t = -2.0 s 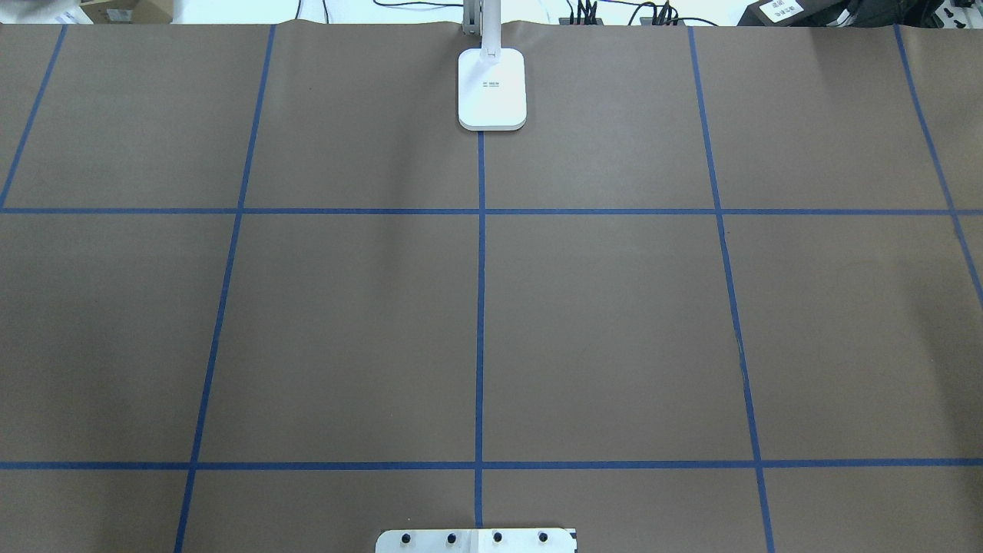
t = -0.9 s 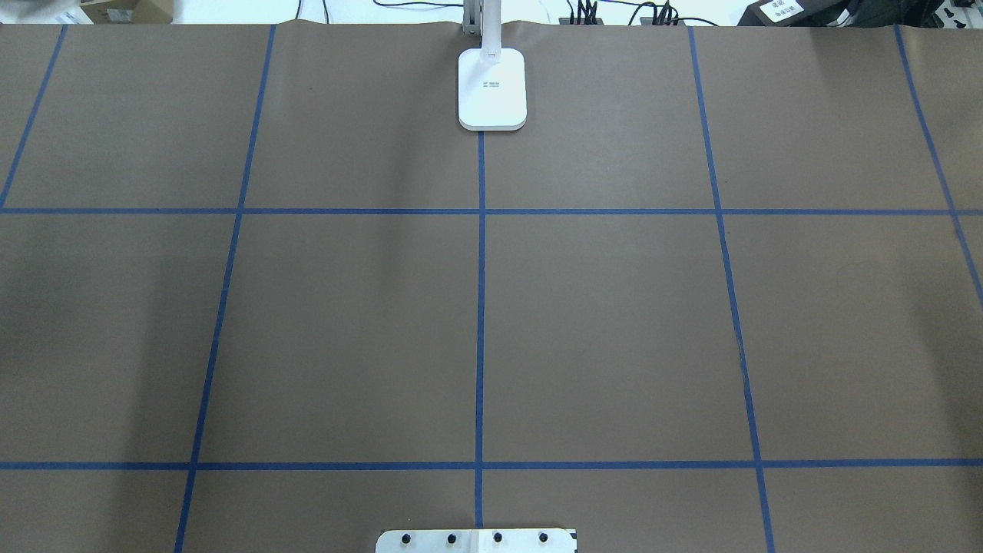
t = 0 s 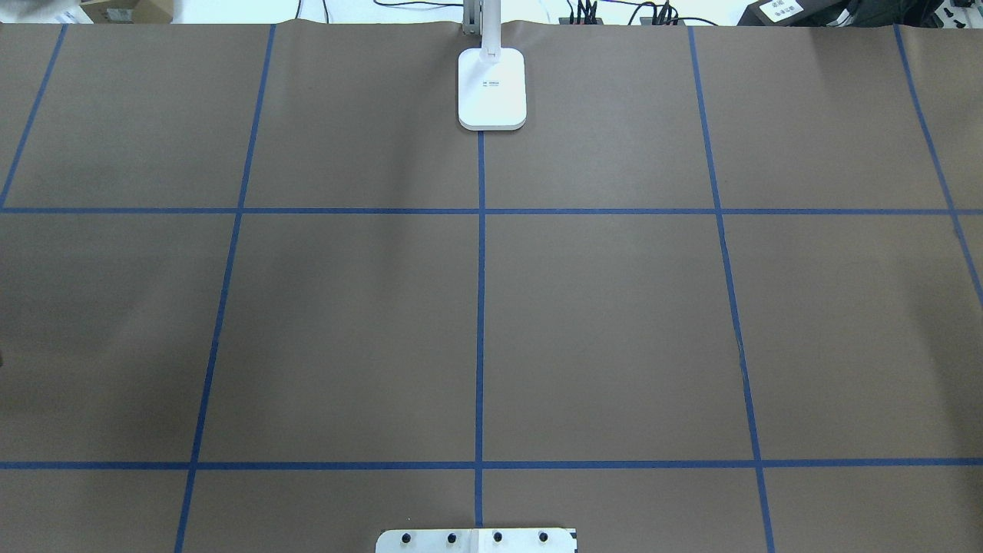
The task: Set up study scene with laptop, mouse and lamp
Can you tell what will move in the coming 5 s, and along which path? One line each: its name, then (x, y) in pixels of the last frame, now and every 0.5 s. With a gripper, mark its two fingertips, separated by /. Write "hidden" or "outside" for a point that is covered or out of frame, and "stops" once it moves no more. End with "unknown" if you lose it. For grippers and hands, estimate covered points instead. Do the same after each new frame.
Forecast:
grey laptop: hidden (59, 227) (212, 209) (335, 197) (364, 198) (370, 206) (376, 220) stops
robot's left gripper: outside outside (207, 84)/(208, 80) (318, 111)/(319, 108) (352, 109)/(352, 106) (363, 123)/(364, 120) (370, 140)/(371, 133) (366, 148)/(374, 108) (319, 135)/(333, 75) (184, 151)/(225, 86) (31, 178)/(93, 143)

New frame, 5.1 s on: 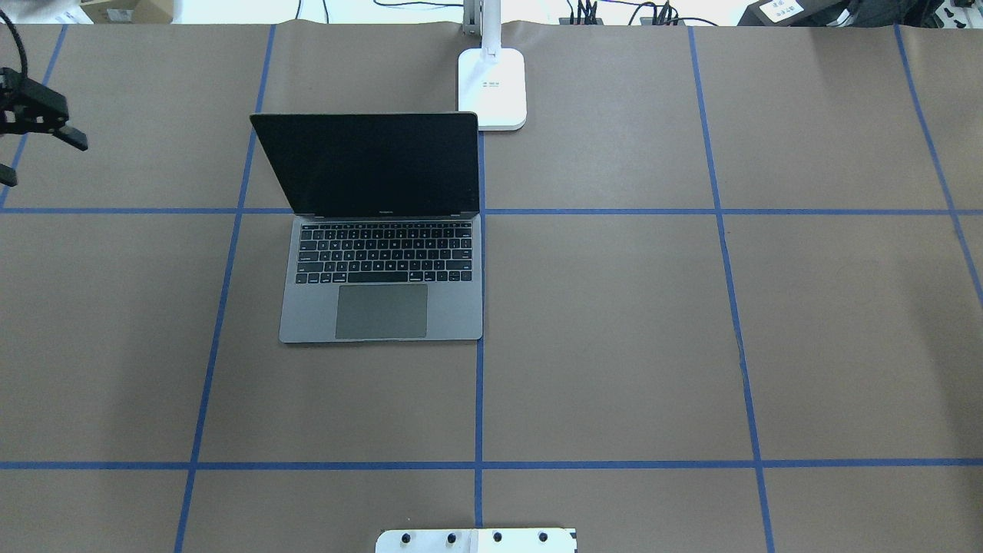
robot's left gripper: outside/(53, 157) outside outside outside outside outside outside outside stops

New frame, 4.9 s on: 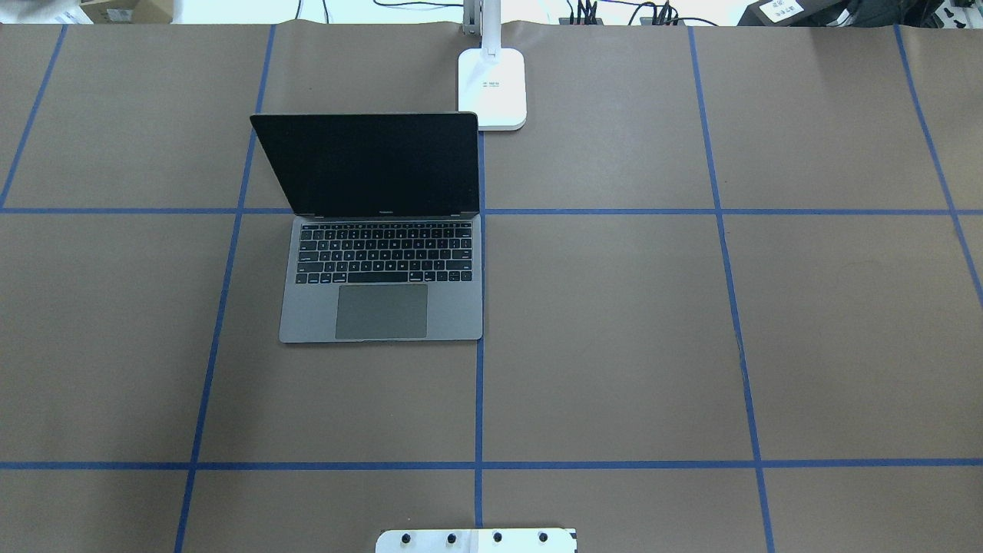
black mouse pad: hidden hidden hidden hidden (946, 367) (850, 295) (756, 272) (682, 285) (609, 297) (571, 286) (559, 262)
robot's right gripper: outside outside outside outside outside (883, 248)/(884, 248) (722, 245)/(722, 245) (610, 281)/(610, 281) (572, 288)/(572, 289) (563, 248)/(563, 249) (546, 223)/(547, 223)

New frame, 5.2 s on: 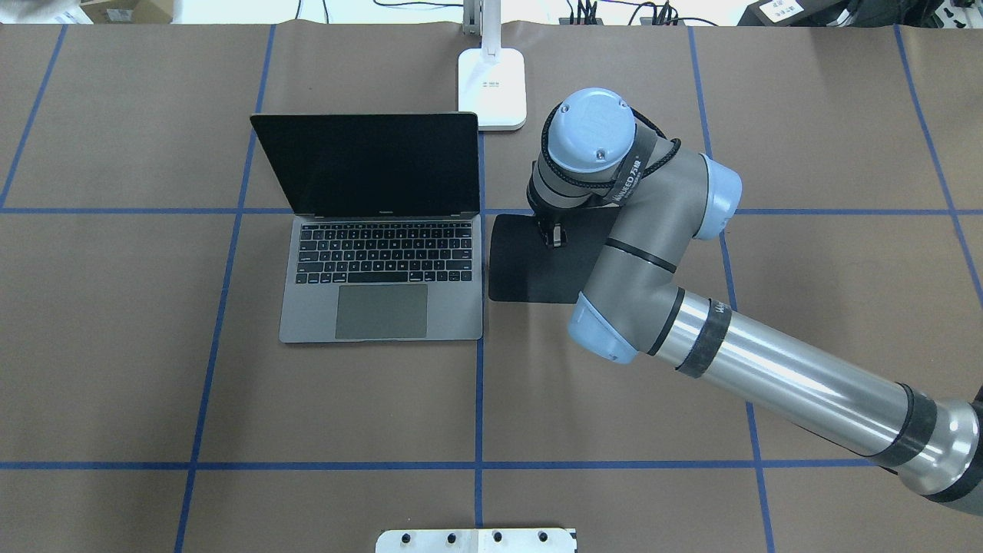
robot's right gripper: (543, 218)/(543, 218) (537, 206)/(538, 206) (535, 195)/(537, 212) (529, 173)/(542, 224) (568, 178)/(595, 228) (656, 198)/(710, 231) (824, 216)/(894, 227) outside outside stops

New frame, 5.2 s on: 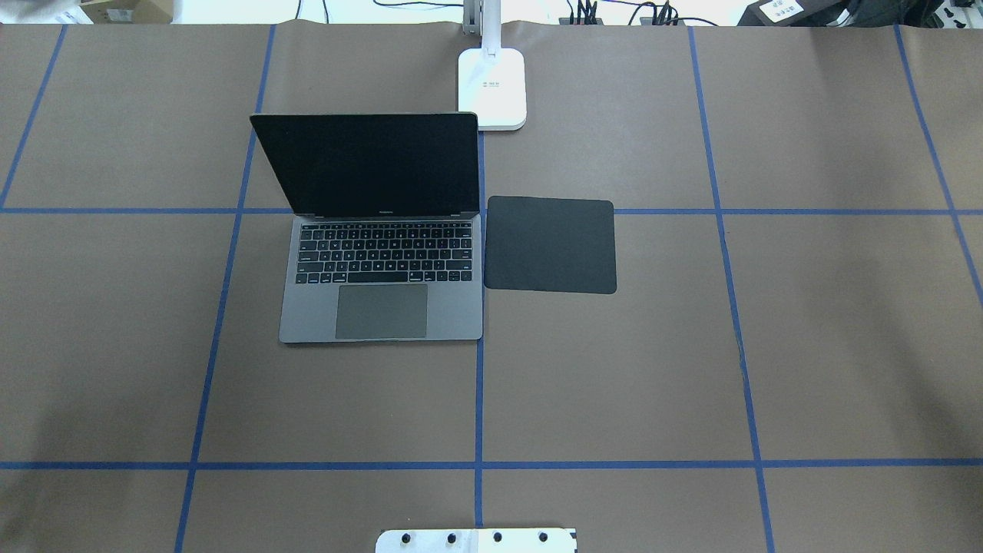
white computer mouse: hidden hidden hidden hidden hidden (2, 516) (74, 472) (167, 414) (342, 325) (428, 276) (501, 233)
robot's left gripper: outside outside outside outside outside outside (61, 478)/(99, 480) (184, 404)/(224, 403) (331, 327)/(374, 324) (454, 263)/(495, 259) (501, 231)/(539, 228)

